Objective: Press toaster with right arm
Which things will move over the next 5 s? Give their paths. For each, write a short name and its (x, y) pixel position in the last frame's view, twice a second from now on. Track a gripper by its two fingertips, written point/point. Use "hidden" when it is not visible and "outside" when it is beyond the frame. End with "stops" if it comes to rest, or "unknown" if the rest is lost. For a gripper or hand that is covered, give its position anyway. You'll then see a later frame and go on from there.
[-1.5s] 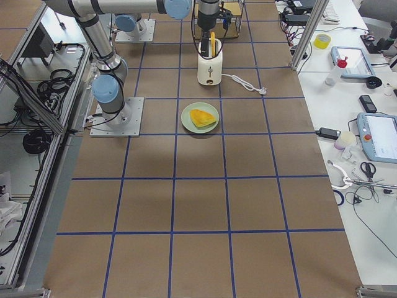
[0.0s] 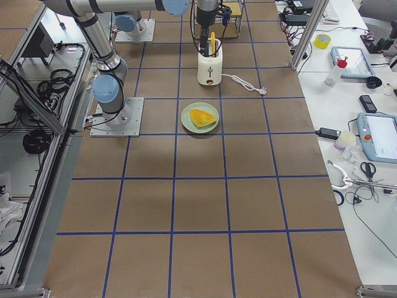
black robot gripper: (203, 52)/(203, 52) (204, 52)/(204, 52) (205, 53)/(205, 53) (203, 53)/(203, 53) (204, 58)/(205, 58) (206, 64)/(207, 64) (207, 67)/(207, 67) (207, 70)/(208, 70) (208, 72)/(208, 72) (208, 74)/(209, 74) (208, 75)/(209, 75)

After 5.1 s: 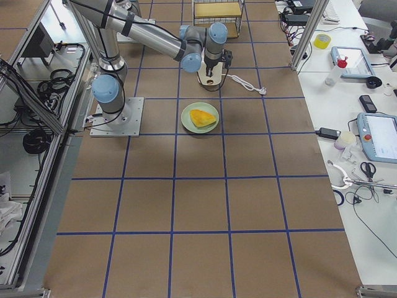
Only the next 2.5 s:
black robot gripper: (208, 76)/(209, 76) (209, 76)/(210, 76) (210, 75)/(210, 75) (208, 74)/(209, 74) (204, 70)/(204, 70) (200, 68)/(201, 68)

